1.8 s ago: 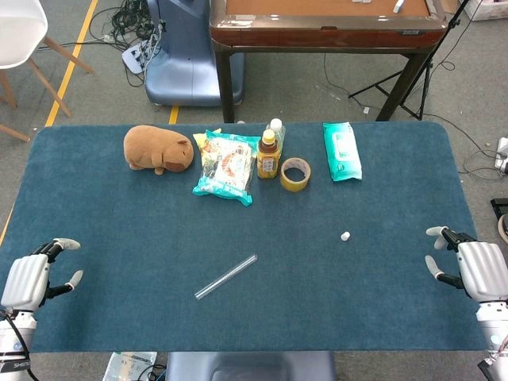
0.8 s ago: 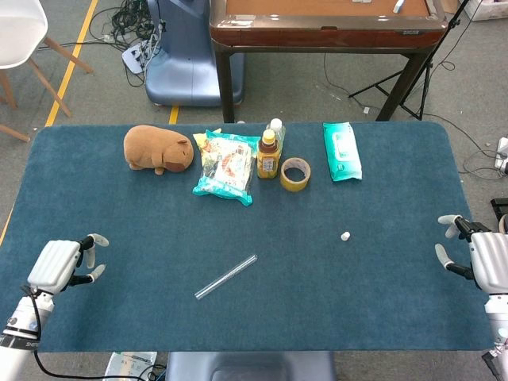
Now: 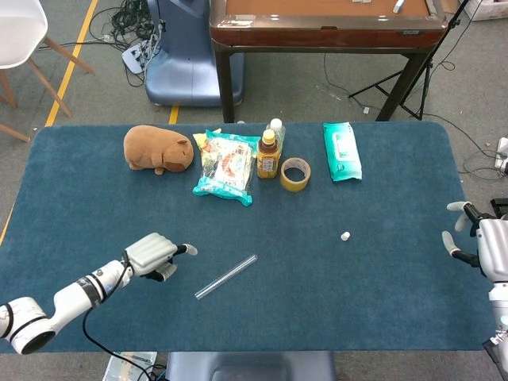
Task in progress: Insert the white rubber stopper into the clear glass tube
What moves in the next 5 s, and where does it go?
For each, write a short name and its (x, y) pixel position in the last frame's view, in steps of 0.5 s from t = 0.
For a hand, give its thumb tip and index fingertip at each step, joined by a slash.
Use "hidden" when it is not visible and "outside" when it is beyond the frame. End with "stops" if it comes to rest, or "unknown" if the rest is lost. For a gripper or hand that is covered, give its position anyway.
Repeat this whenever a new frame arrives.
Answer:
clear glass tube: (226, 277) (226, 277) (226, 277) (225, 276) (217, 267) (210, 255) (209, 254) (208, 253) (203, 251) (187, 247) (175, 247)
left robot hand: (175, 266)/(195, 252) (204, 280)/(226, 270) (221, 289)/(242, 280) (221, 282)/(240, 272) (210, 268)/(228, 257) (198, 252)/(214, 240) (207, 253)/(223, 240) (212, 251)/(228, 239) (198, 243)/(211, 231) (168, 241)/(181, 228) (146, 248)/(158, 234)
right robot hand: (444, 233)/(448, 207) (449, 236)/(453, 211) (458, 240)/(464, 215) (461, 243)/(466, 217) (460, 245)/(465, 221) (460, 244)/(464, 220) (463, 247)/(468, 222) (466, 249)/(471, 224) (466, 249)/(472, 225) (458, 248)/(463, 223) (453, 247)/(458, 222)

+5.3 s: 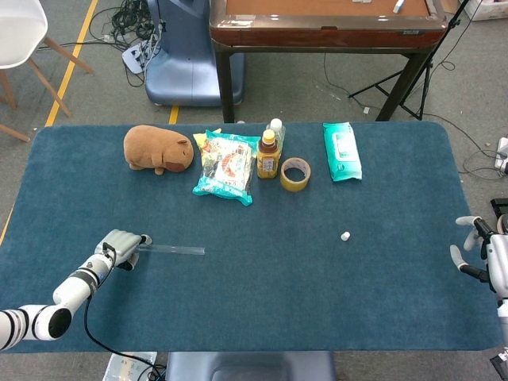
white rubber stopper: (345, 236) (345, 236) (345, 236) (345, 236) (343, 236) (337, 237) (336, 237) (334, 236) (329, 235) stops
left robot hand: (137, 255)/(149, 242) (136, 249)/(149, 228) (131, 247)/(140, 217) (127, 258)/(136, 226) (129, 261)/(138, 230) (128, 263)/(137, 232) (129, 265)/(139, 234) stops
right robot hand: (452, 246)/(456, 221) (440, 244)/(444, 219) (400, 244)/(398, 221) (368, 247)/(360, 228) (355, 252)/(347, 235) (343, 252)/(334, 234) (356, 253)/(348, 235) (348, 253)/(339, 235) (342, 250)/(330, 232) (341, 247)/(333, 229) (338, 244)/(338, 229)

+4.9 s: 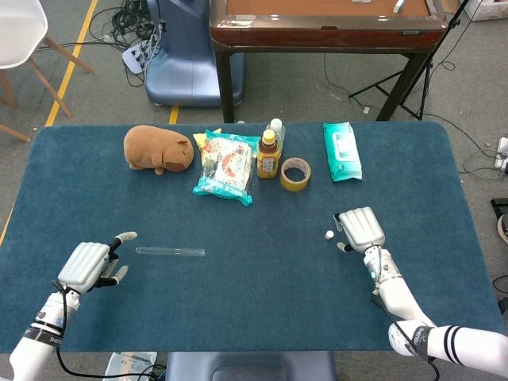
white rubber stopper: (329, 235) (329, 235) (329, 235) (329, 235) (329, 235) (329, 235) (329, 232) (329, 228) (357, 211) (363, 218) (365, 220)
left robot hand: (126, 267)/(136, 235) (126, 268)/(136, 236) (127, 268)/(136, 237) (125, 269)/(135, 238) (125, 269)/(134, 238) (125, 269)/(134, 238) (125, 266)/(134, 237) (128, 257)/(137, 235) (162, 250)/(171, 233) (178, 251)/(183, 237) (173, 255)/(177, 241)
right robot hand: (339, 244)/(339, 229) (333, 241)/(334, 229) (329, 240)/(330, 228) (325, 241)/(327, 228) (326, 240)/(328, 229) (327, 239)/(329, 229) (326, 236)/(329, 228) (326, 231)/(330, 223) (356, 215)/(360, 206) (361, 222)/(366, 214) (363, 225)/(368, 216)

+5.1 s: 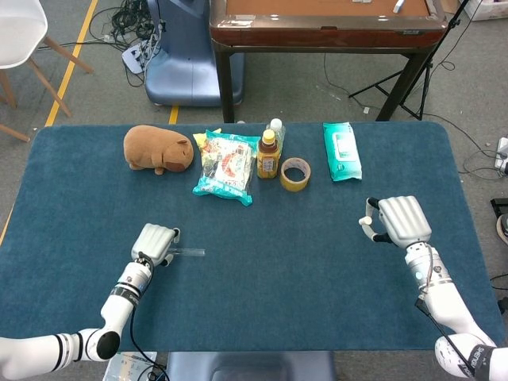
clear glass tube: (171, 252) (171, 252) (171, 252) (171, 252) (175, 248) (191, 248) (207, 249) (216, 251) (221, 252) stops
white rubber stopper: (365, 221) (364, 221) (365, 222) (366, 223) (356, 224) (304, 233) (270, 242) (259, 245) stops
left robot hand: (171, 256)/(176, 241) (171, 258)/(175, 245) (169, 257)/(172, 246) (170, 256)/(172, 247) (175, 253)/(177, 243) (195, 253)/(197, 242) (211, 254)/(212, 243) (219, 257)/(220, 245) (222, 258)/(224, 247) stops
right robot hand: (364, 225)/(368, 217) (363, 226)/(367, 217) (364, 226)/(368, 217) (364, 227)/(369, 218) (354, 228)/(358, 219) (305, 238)/(307, 228) (272, 248)/(273, 236) (262, 252)/(262, 240) (260, 252)/(260, 240) stops

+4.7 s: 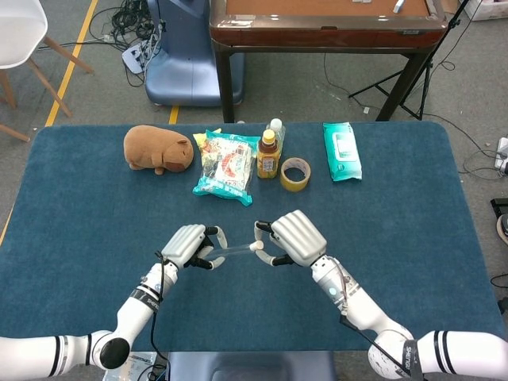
clear glass tube: (221, 252) (220, 252) (220, 251) (223, 250) (224, 250) (216, 248) (208, 247) stops
white rubber stopper: (256, 246) (255, 245) (255, 244) (259, 246) (262, 248) (253, 248) (244, 249) stops
left robot hand: (224, 258)/(225, 247) (225, 257)/(226, 246) (225, 257)/(226, 246) (225, 256)/(225, 245) (223, 255)/(224, 244) (214, 253)/(216, 242) (206, 252)/(208, 241) (208, 256)/(210, 246) (194, 248)/(202, 220) (143, 237)/(147, 200) (95, 248)/(95, 213)
right robot hand: (258, 252)/(258, 240) (256, 251)/(256, 239) (255, 250)/(256, 238) (254, 252)/(255, 237) (252, 256)/(251, 233) (263, 252)/(261, 223) (286, 241)/(287, 211) (300, 237)/(302, 207) (328, 232)/(333, 203) (375, 231)/(382, 201) (412, 242)/(421, 211)

